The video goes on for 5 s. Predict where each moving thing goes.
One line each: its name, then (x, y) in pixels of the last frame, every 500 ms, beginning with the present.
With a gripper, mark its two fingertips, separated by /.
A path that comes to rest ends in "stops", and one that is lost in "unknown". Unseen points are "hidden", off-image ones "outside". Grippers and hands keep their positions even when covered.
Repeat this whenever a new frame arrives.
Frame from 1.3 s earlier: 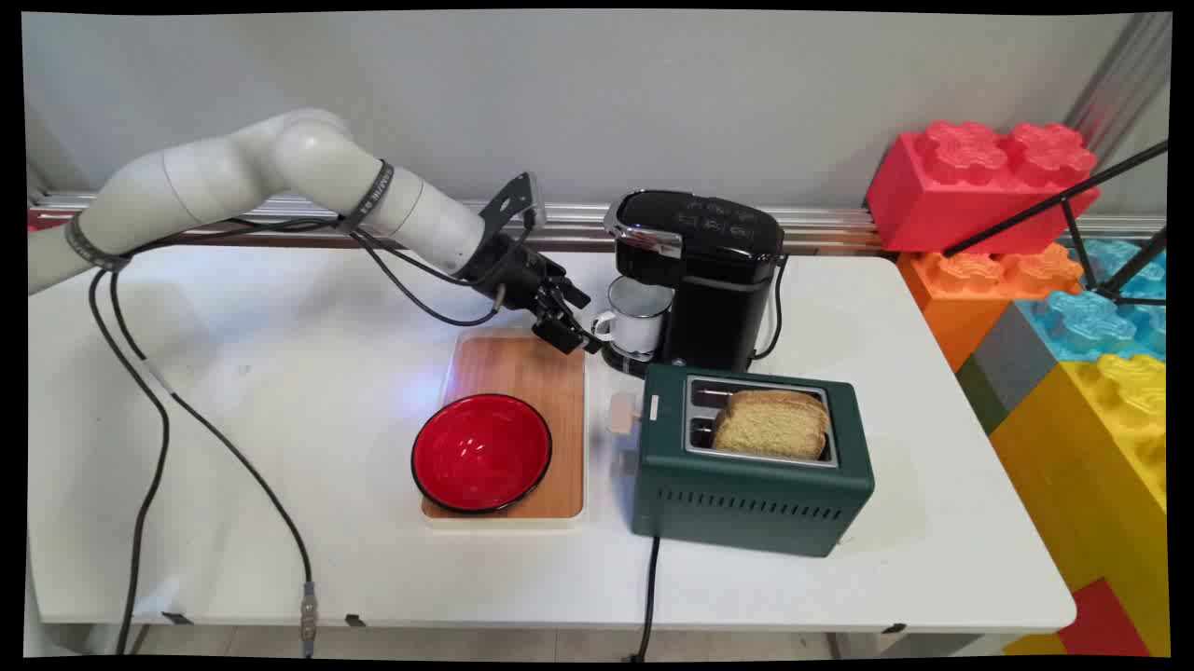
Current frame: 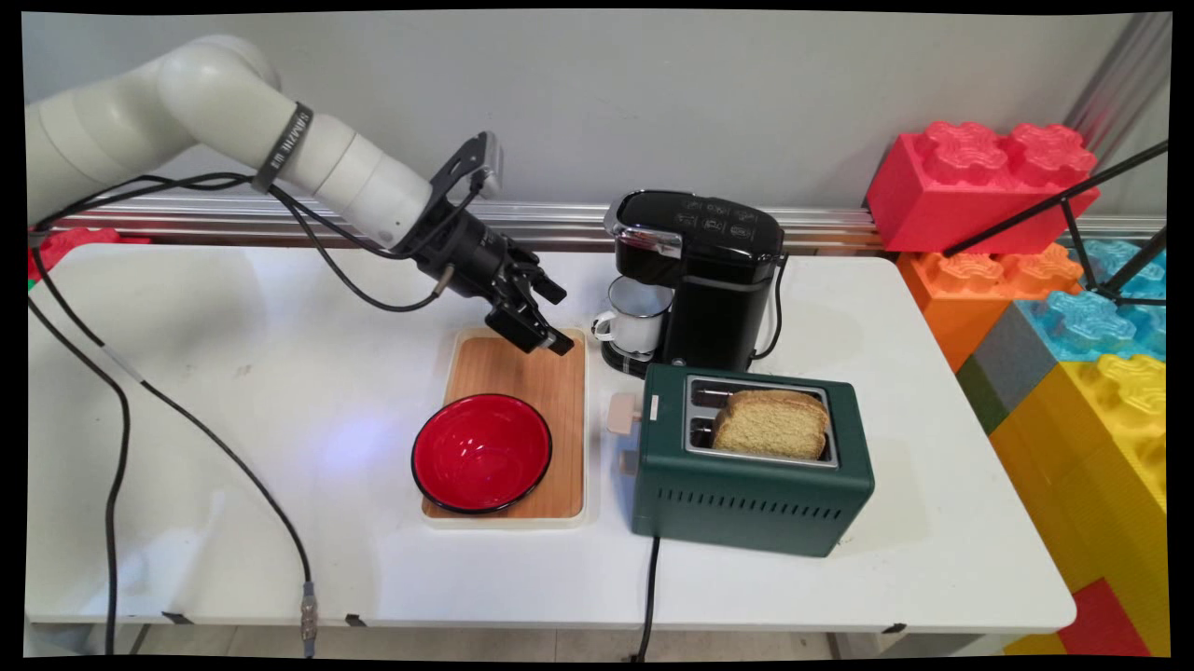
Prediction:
black robot gripper: (562, 296)/(567, 347) (563, 312)/(560, 371) (567, 330)/(556, 397) (571, 346)/(556, 413) (573, 362)/(563, 406) (584, 368)/(576, 392) (597, 376)/(591, 385) (613, 388)/(607, 398) (617, 401)/(611, 410) (620, 413)/(615, 422) (623, 418)/(618, 428)

